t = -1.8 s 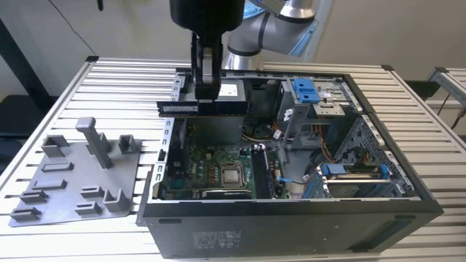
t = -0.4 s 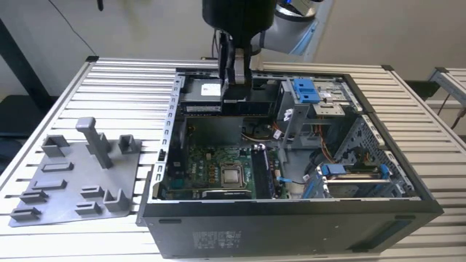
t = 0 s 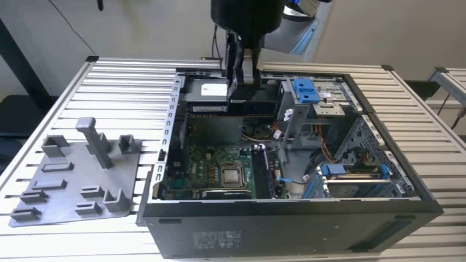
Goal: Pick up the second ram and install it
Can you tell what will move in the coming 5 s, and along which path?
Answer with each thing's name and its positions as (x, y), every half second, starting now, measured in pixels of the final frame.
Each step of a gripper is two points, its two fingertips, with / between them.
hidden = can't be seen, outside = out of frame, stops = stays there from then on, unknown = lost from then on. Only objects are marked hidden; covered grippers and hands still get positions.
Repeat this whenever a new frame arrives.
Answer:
blue RAM stick: (232, 108) (243, 109) (256, 109) (271, 109) (274, 107) (277, 104) (279, 101) (279, 97) (279, 93) (280, 88) (280, 87)
gripper: (234, 107)/(234, 109) (244, 107)/(244, 109) (257, 108)/(257, 109) (271, 108)/(272, 110) (283, 108)/(283, 110) (282, 106)/(283, 108) (280, 100)/(281, 102) (279, 92)/(279, 94) (279, 88)/(280, 90) stops

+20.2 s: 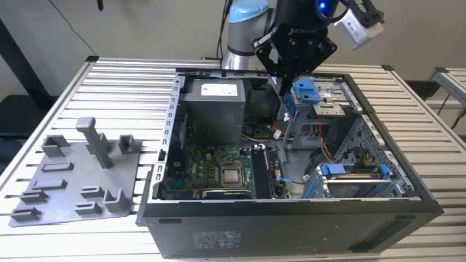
blue RAM stick: (282, 93) (282, 94) (282, 94) (282, 95) (282, 97) (282, 103) (281, 107) (280, 112) (279, 117) (278, 120) (277, 123)
gripper: (284, 91)/(282, 91) (284, 92)/(282, 92) (284, 93)/(282, 93) (284, 94)/(282, 94) (284, 96)/(281, 96) (283, 100)/(280, 100) (282, 104)/(279, 104) (281, 108)/(278, 108) (280, 111)/(277, 111) (278, 115)/(276, 115) (278, 119)/(275, 119)

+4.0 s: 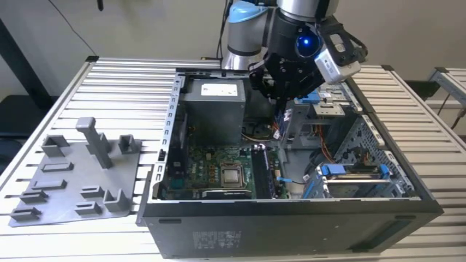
blue RAM stick: (279, 117) (278, 120) (277, 123) (277, 126) (276, 130) (275, 132) (275, 132) (275, 133) (275, 134) (274, 136) (272, 139)
gripper: (280, 111)/(277, 111) (278, 115)/(276, 115) (278, 119)/(275, 119) (277, 122)/(275, 122) (277, 123)/(275, 123) (276, 125)/(274, 125) (276, 126)/(274, 126) (276, 126)/(274, 126) (276, 127)/(274, 127) (275, 130)/(273, 130) (274, 132)/(272, 132)

